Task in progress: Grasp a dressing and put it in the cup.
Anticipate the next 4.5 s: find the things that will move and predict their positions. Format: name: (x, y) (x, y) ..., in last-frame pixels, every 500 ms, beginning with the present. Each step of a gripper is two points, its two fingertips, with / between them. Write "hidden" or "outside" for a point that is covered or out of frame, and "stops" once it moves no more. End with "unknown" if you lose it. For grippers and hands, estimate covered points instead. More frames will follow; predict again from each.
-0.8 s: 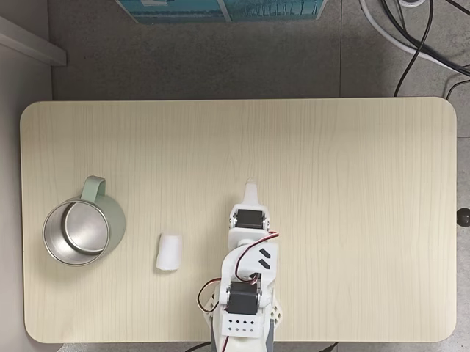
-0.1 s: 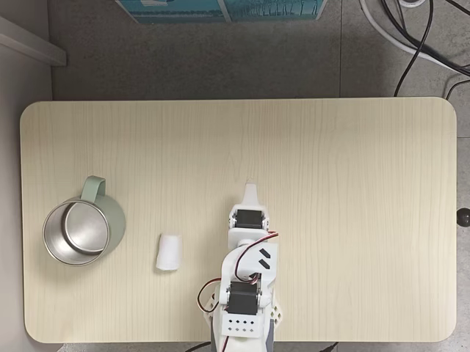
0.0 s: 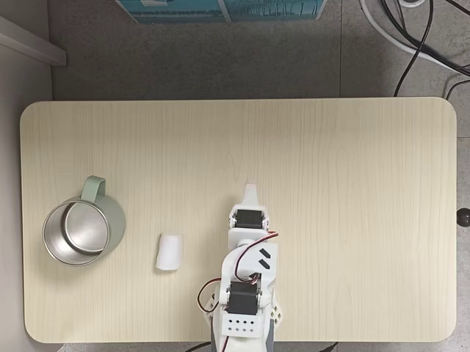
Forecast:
white gauze roll: (169, 252) (169, 252) (169, 252) hidden hidden hidden hidden hidden hidden (105, 248)
white robot gripper: (251, 183)/(251, 178) (247, 183)/(247, 180) (201, 208)/(203, 205) (178, 235)/(173, 241) (184, 243)/(162, 258) (184, 246)/(161, 263) (178, 249)/(160, 264) (151, 247)/(137, 262) (124, 245)/(114, 259) (107, 244)/(100, 258)

